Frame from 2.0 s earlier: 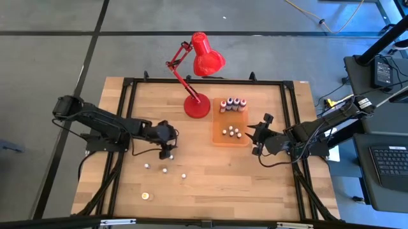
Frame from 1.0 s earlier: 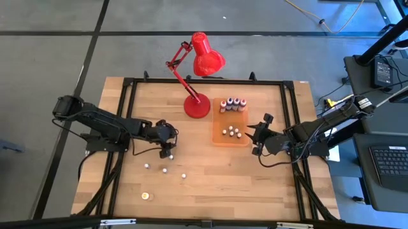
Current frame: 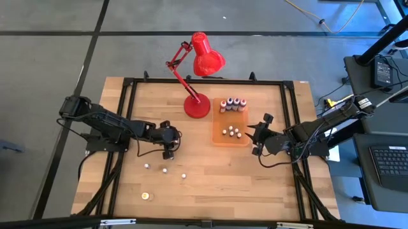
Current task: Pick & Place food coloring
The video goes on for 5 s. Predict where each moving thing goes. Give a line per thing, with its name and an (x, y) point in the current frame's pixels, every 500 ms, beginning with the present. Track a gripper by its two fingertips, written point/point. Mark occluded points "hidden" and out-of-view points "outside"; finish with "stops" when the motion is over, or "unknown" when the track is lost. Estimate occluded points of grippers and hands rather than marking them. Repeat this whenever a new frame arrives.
small white-capped food coloring bottle: hidden hidden hidden (206, 127) hidden hidden hidden (219, 130) stops
robot's left gripper: (179, 141)/(179, 144) (179, 141)/(179, 143) (194, 134)/(194, 136) (220, 122)/(220, 125) (223, 122)/(223, 125) (222, 123)/(222, 126) (221, 127)/(221, 129) (221, 127)/(222, 129) (221, 125)/(222, 130) (204, 124)/(204, 129) (188, 151)/(187, 157)

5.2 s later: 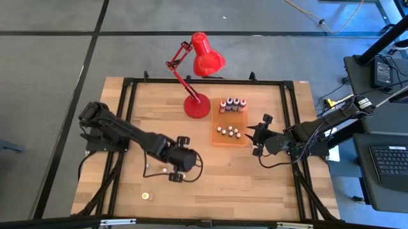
robot's left gripper: (190, 159)/(189, 165) (190, 171)/(188, 180) (188, 172)/(186, 181) (186, 172)/(185, 180) (186, 171)/(185, 178) (185, 174)/(185, 177) (202, 149)/(202, 152) (214, 130)/(214, 132) (217, 132)/(217, 135) (217, 135)/(217, 138) (216, 137)/(216, 140)

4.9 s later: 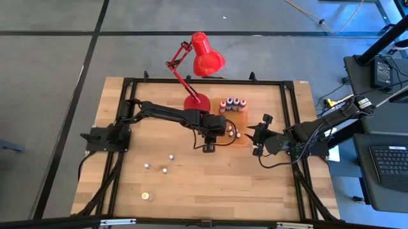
robot's left gripper: (216, 137)/(216, 140) (216, 137)/(216, 140) (216, 136)/(216, 141) (215, 136)/(214, 140) (198, 130)/(199, 135) (184, 151)/(183, 156) (178, 155)/(178, 164) (174, 154)/(174, 162) (173, 155)/(173, 162) (179, 152)/(180, 154) (211, 135)/(211, 137)

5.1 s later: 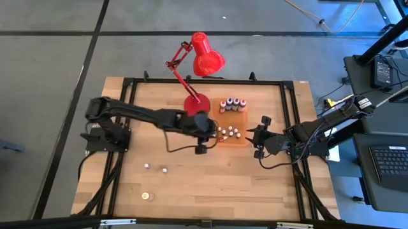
robot's left gripper: (215, 133)/(215, 136) (217, 132)/(217, 134) (216, 134)/(216, 137) (217, 133)/(217, 137) (199, 134)/(199, 138) (172, 149)/(173, 155) (166, 157)/(166, 166) (171, 159)/(171, 169) (167, 165)/(167, 174) (162, 165)/(162, 174) (167, 168)/(167, 176)

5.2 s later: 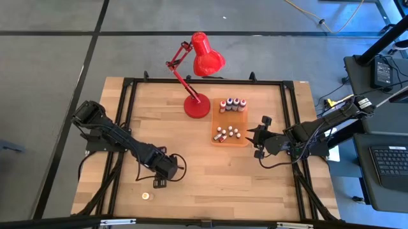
small white-capped food coloring bottle: hidden hidden (202, 156) (216, 134) (224, 121) (224, 124) hidden hidden hidden (223, 124) (223, 124)
robot's left gripper: (167, 168)/(167, 175) (167, 170)/(167, 172) (202, 154)/(202, 157) (224, 124)/(224, 126) (223, 119)/(224, 121) (225, 122)/(225, 124) (224, 122)/(224, 125) (223, 123)/(223, 126) (223, 123)/(223, 126) (218, 120)/(218, 125) (187, 137)/(188, 143)

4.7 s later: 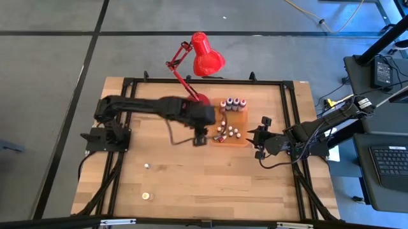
robot's left gripper: (208, 124)/(208, 130) (173, 142)/(175, 147) (146, 153)/(150, 156) (146, 161)/(150, 163) (148, 164)/(152, 166) (146, 166)/(150, 168) stops

